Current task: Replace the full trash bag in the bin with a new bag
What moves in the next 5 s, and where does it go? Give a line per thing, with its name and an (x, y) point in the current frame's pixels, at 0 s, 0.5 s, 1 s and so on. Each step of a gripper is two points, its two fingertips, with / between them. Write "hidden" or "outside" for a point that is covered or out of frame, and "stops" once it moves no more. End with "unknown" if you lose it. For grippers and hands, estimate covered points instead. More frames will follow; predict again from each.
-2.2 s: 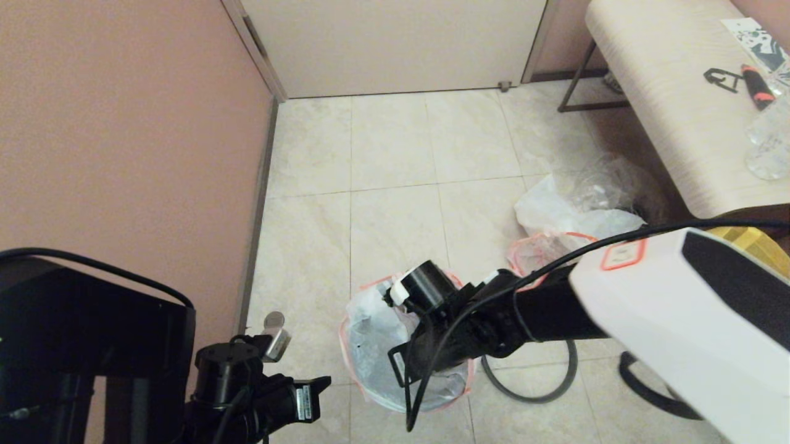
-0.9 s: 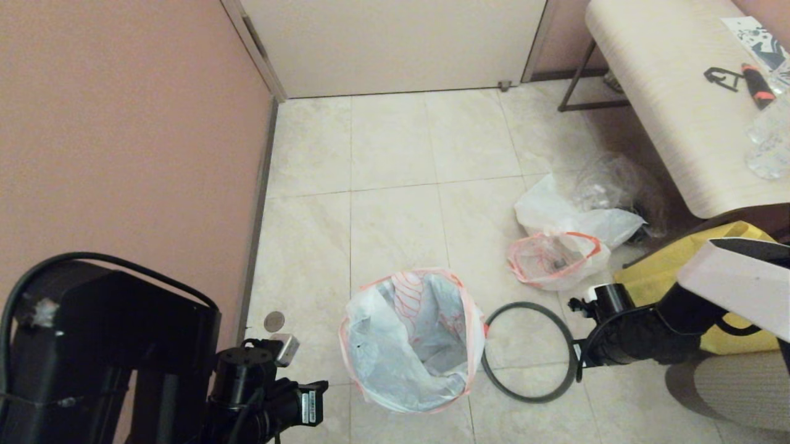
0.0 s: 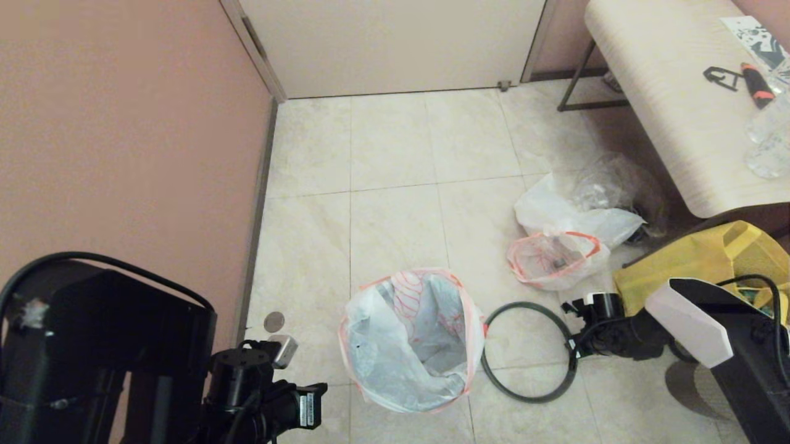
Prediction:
gray plastic ring: (528, 353) (528, 353) (532, 366) (543, 360) (555, 341) (573, 296) (509, 296) (448, 313) (417, 324) (416, 328) (411, 337)
robot's right gripper: (567, 344)/(590, 336) (565, 349)/(586, 342) (578, 352)/(579, 352) (594, 352)/(595, 351) (615, 325)/(617, 324) (647, 277)/(649, 276) (588, 262)/(590, 262) (499, 298)/(500, 298) (478, 303)/(479, 303) (475, 308)/(477, 307) (472, 314)/(474, 314)

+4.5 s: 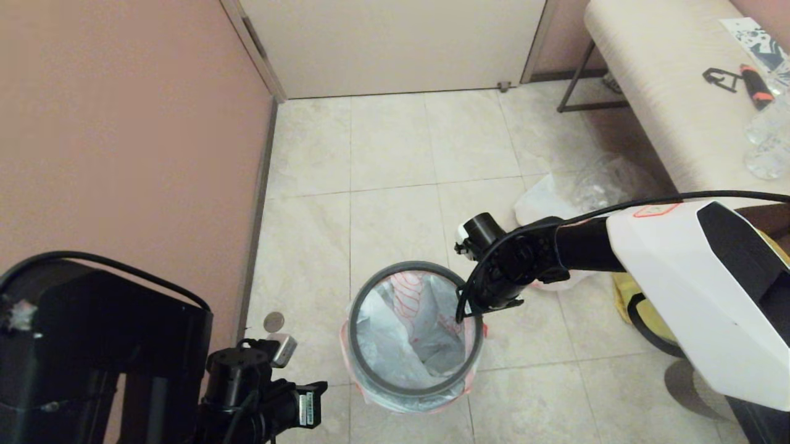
gray plastic ring: (416, 328) (411, 337) (409, 336) (413, 337) (415, 347) stops
robot's left gripper: (323, 387)/(324, 387) (323, 387)/(324, 387) (323, 387)/(324, 387) (323, 387)/(324, 387) (323, 388)/(324, 388) (323, 387)/(324, 388) (323, 388)/(324, 388) (323, 388)/(324, 388) (322, 386)/(322, 386) (325, 361)/(326, 361) (370, 343)/(370, 343)
robot's right gripper: (475, 307)/(477, 307) (472, 314)/(474, 314) (473, 310)/(475, 309) (472, 301)/(473, 301) (476, 316)/(478, 316) (472, 316)/(474, 316) (472, 317)/(473, 316) (460, 319)/(475, 312) (456, 321)/(491, 305) (485, 325)/(486, 324) (486, 333)/(487, 333)

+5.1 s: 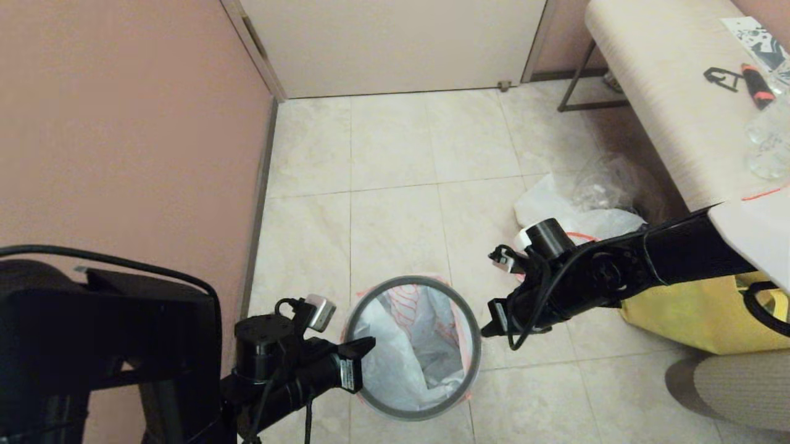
robot's left gripper: (371, 343)/(372, 343) (360, 351)/(360, 351) (364, 347)/(365, 348) (365, 350)/(365, 351) (360, 341)/(360, 342) (339, 280)/(340, 280) (244, 252)/(245, 252) (70, 238)/(73, 238) outside stops
robot's right gripper: (484, 332)/(485, 332) (472, 331)/(472, 331) (470, 336)/(471, 335) (472, 334)/(473, 334) (482, 318)/(482, 317) (547, 281)/(548, 280) (650, 294)/(651, 293) outside outside stops

